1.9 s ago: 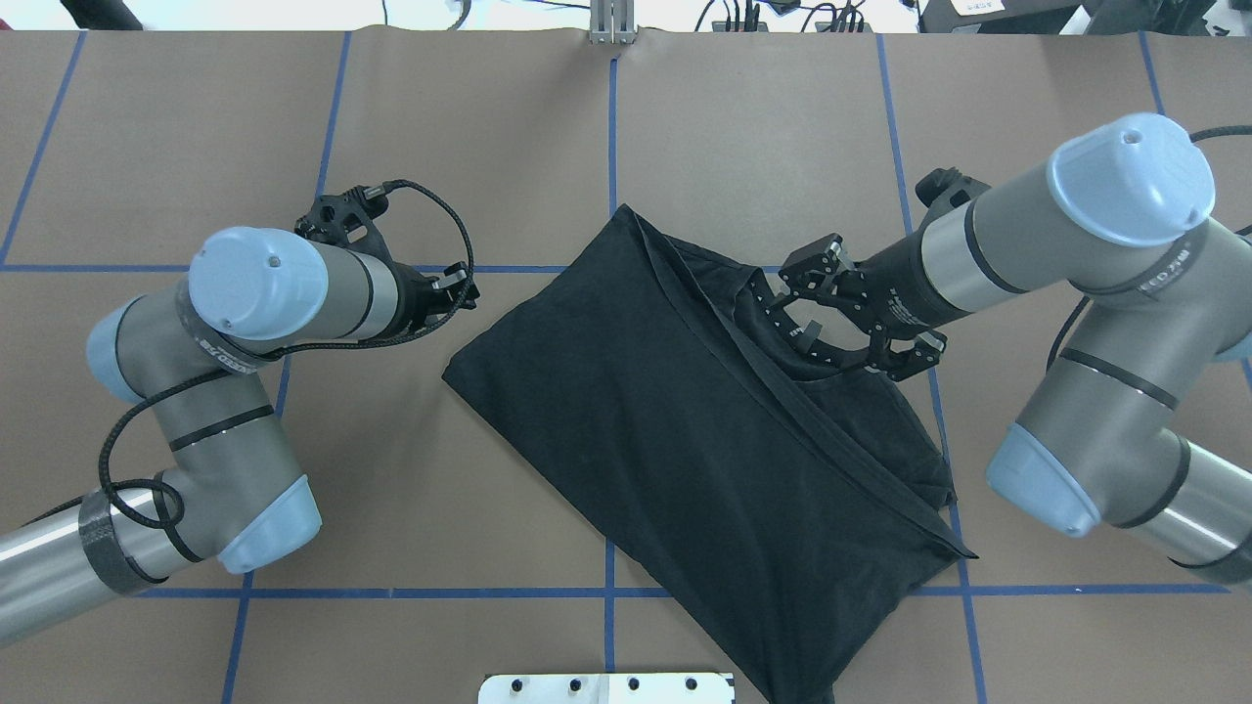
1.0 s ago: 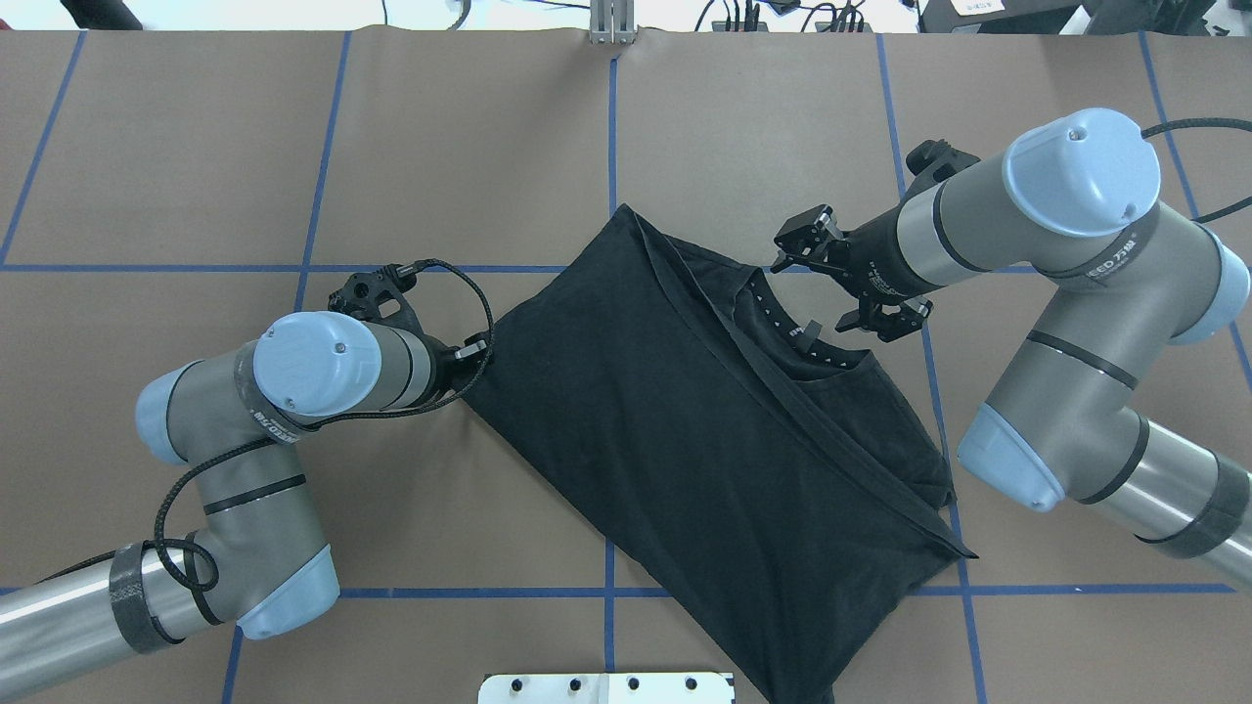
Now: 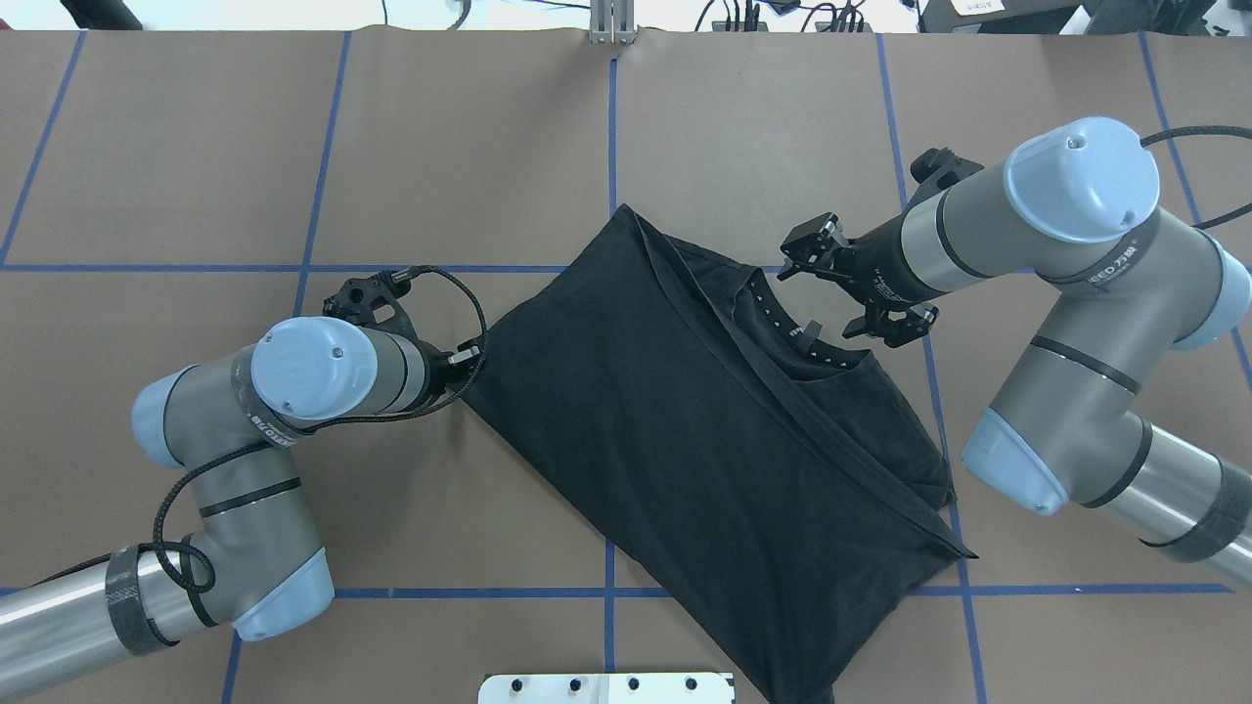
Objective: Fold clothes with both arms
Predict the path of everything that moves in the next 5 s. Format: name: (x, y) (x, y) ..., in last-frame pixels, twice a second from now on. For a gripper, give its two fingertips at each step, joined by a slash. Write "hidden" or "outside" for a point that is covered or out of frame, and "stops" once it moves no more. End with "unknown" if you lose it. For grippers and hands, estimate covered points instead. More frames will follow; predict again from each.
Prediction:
black t-shirt: (718, 440) (718, 440) (718, 440) (711, 434) (676, 404) (648, 369) (632, 340) (622, 323) stops
robot's left gripper: (443, 385)/(472, 371) (449, 382)/(466, 374) (459, 376)/(459, 376) (452, 363)/(452, 363) (433, 263)/(433, 263) (483, 147)/(483, 147) (490, 87)/(493, 86) (415, 87)/(468, 75) (341, 116)/(404, 111) (274, 141)/(338, 142) (268, 144)/(332, 145)
robot's right gripper: (784, 277)/(844, 329) (784, 281)/(843, 333) (783, 283)/(843, 335) (784, 281)/(843, 333) (787, 273)/(846, 326) (790, 267)/(850, 320) (790, 260)/(849, 314) (726, 290)/(789, 338) (660, 429)/(733, 436) (676, 506)/(726, 485) (677, 514)/(700, 500)

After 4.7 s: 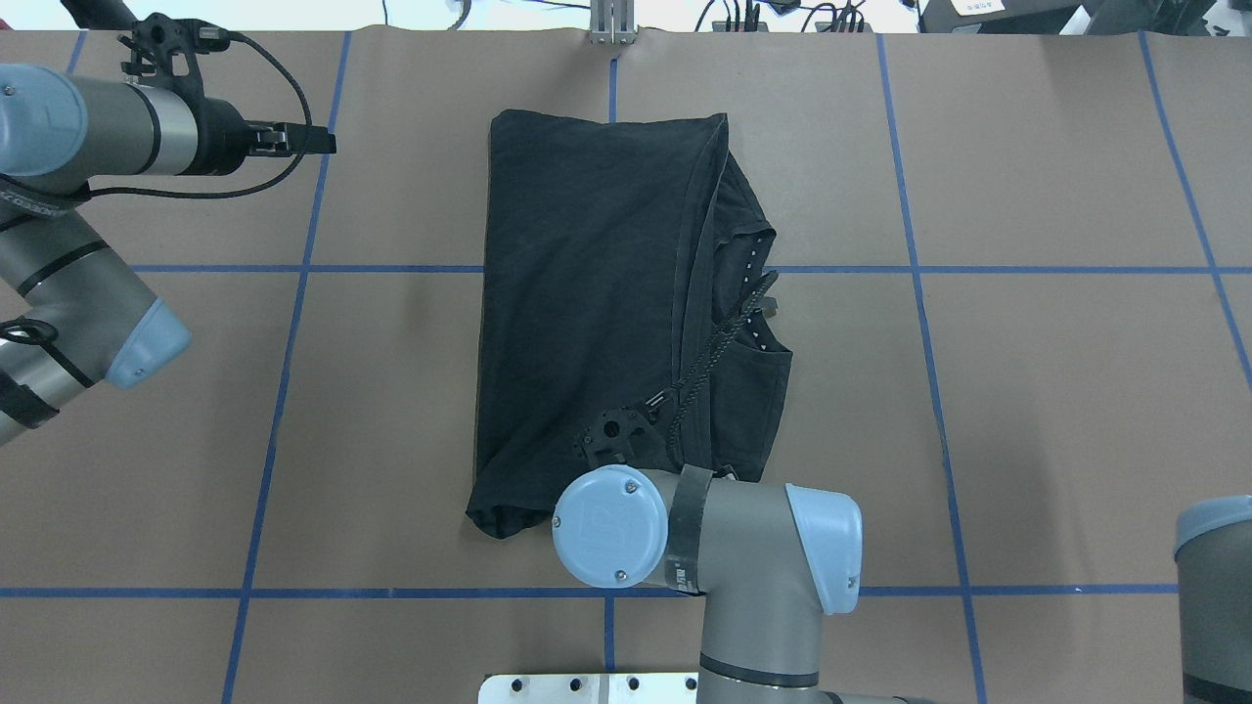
robot's right gripper: (680, 514)/(709, 498) (680, 515)/(702, 501) (687, 519)/(705, 508) (706, 502)/(706, 502) (748, 502)/(748, 502) (738, 513)/(745, 513) (736, 497)/(767, 500) (716, 456)/(781, 491) (714, 453)/(775, 500) (714, 462)/(769, 507) (719, 467)/(756, 498)

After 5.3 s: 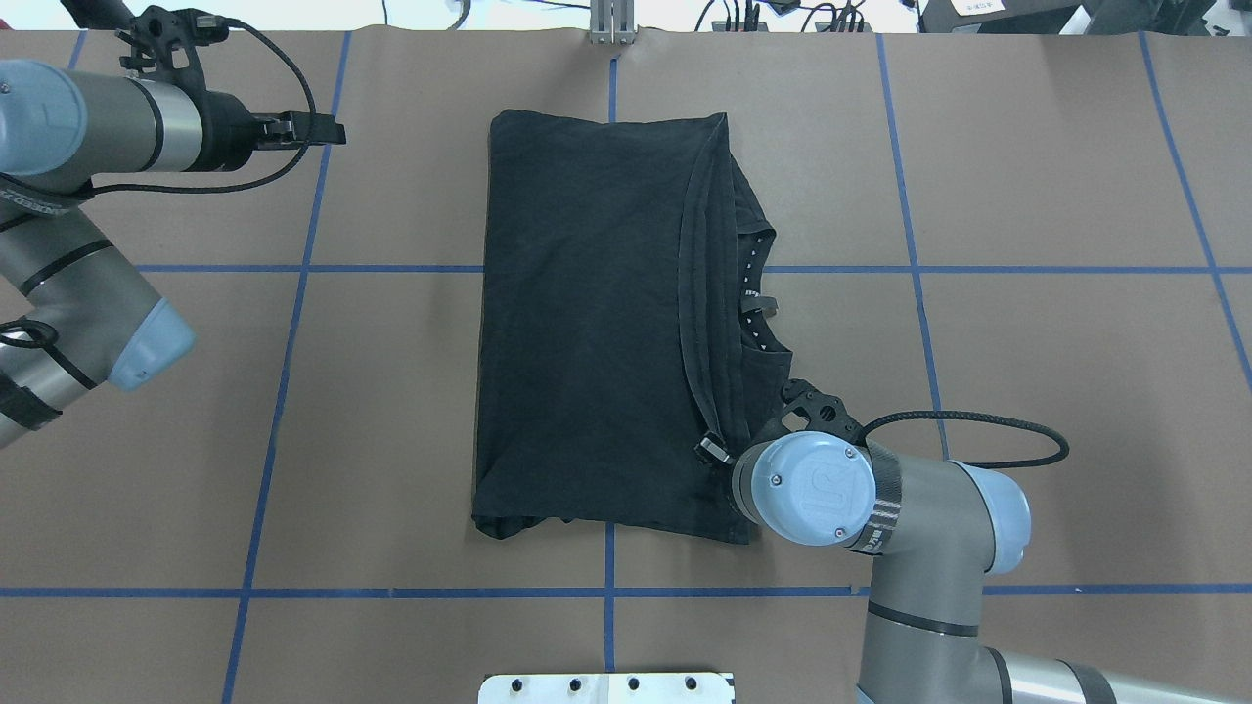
robot's left gripper: (279, 141)/(343, 135) (278, 140)/(342, 135) (278, 139)/(342, 133) (286, 140)/(349, 128) (291, 139)/(353, 123) (312, 152)/(371, 128) (393, 255)/(441, 212) (394, 394)/(439, 350) (421, 477)/(464, 435) (475, 508)/(510, 477) (480, 516)/(510, 490)
robot's right gripper: (720, 468)/(756, 497) (724, 469)/(750, 491) (734, 474)/(736, 476) (733, 462)/(735, 463) (735, 467)/(737, 469) (731, 466)/(733, 468) (736, 467)/(738, 469) (739, 478)/(741, 480) stops

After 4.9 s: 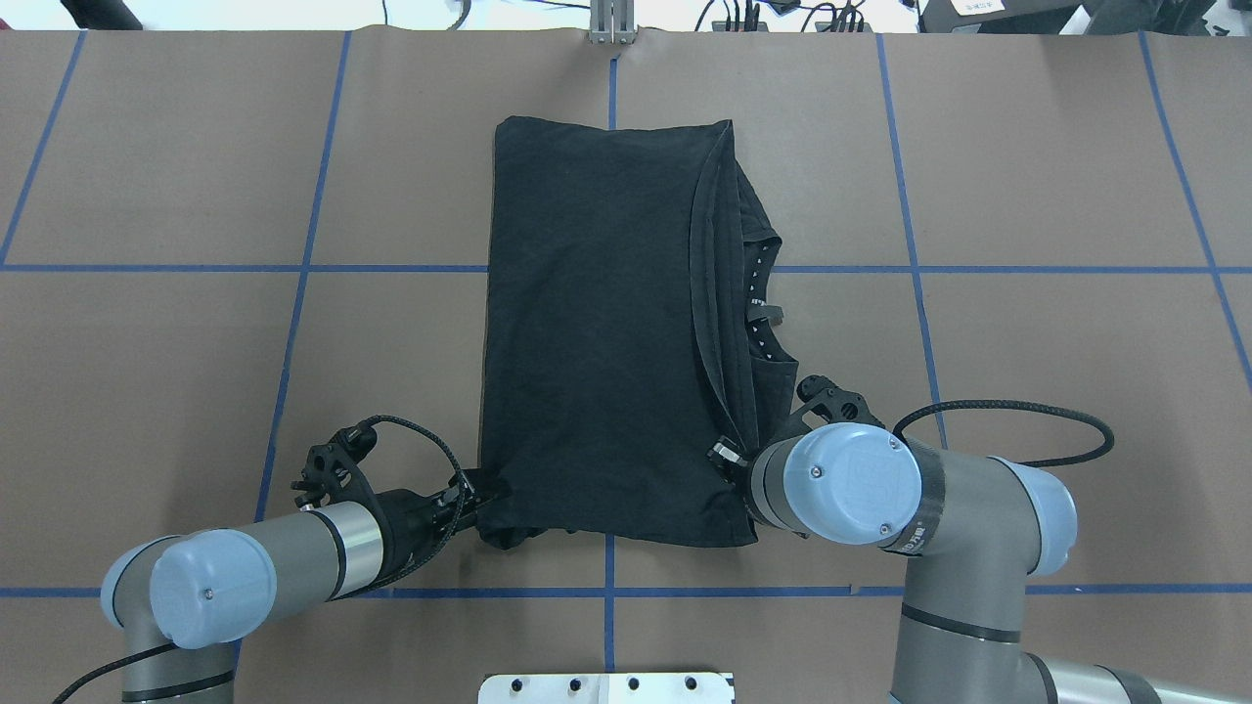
black t-shirt: (628, 334) (628, 334) (628, 334) (629, 337) (629, 340) (629, 329) (627, 297) (625, 264) (629, 246) stops
robot's left gripper: (479, 513)/(510, 486) (486, 526)/(511, 504) (503, 520)/(505, 519) (511, 544)/(512, 543) (513, 530)/(514, 528) (510, 401)/(512, 400) (496, 266)/(497, 264) (477, 178)/(478, 177) (449, 120)/(469, 106) (420, 106)/(473, 68) (375, 87)/(432, 54)
robot's right gripper: (742, 487)/(744, 489) (740, 487)/(742, 489) (741, 487)/(743, 489) (757, 490)/(759, 491) (775, 478)/(777, 480) (772, 384)/(774, 386) (756, 253)/(757, 255) (734, 188)/(736, 190) (714, 119)/(726, 128) (703, 51)/(756, 84) (673, 113)/(729, 148)

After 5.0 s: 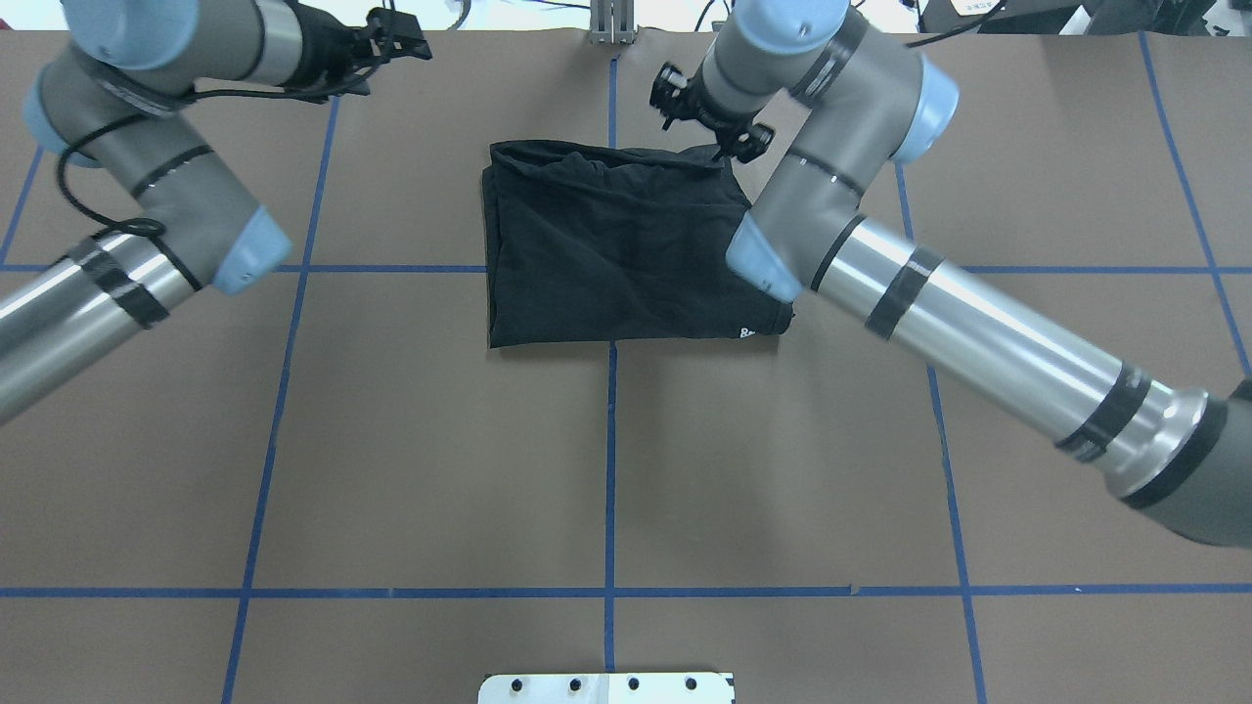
robot's left gripper: (368, 84)/(425, 52) (265, 65)/(324, 41) (244, 72)/(303, 48) (234, 77)/(293, 53) (221, 82)/(279, 59) (211, 85)/(270, 62) (187, 99)/(247, 84) (102, 122)/(166, 132) outside/(11, 150) outside outside
robot's right gripper: (668, 122)/(721, 154) (640, 193)/(644, 195) (594, 210)/(594, 210) (575, 193)/(575, 193) (596, 142)/(596, 142) (566, 95)/(566, 95) (661, 123)/(661, 123) (874, 148)/(874, 148) (1155, 193)/(1155, 193) outside outside

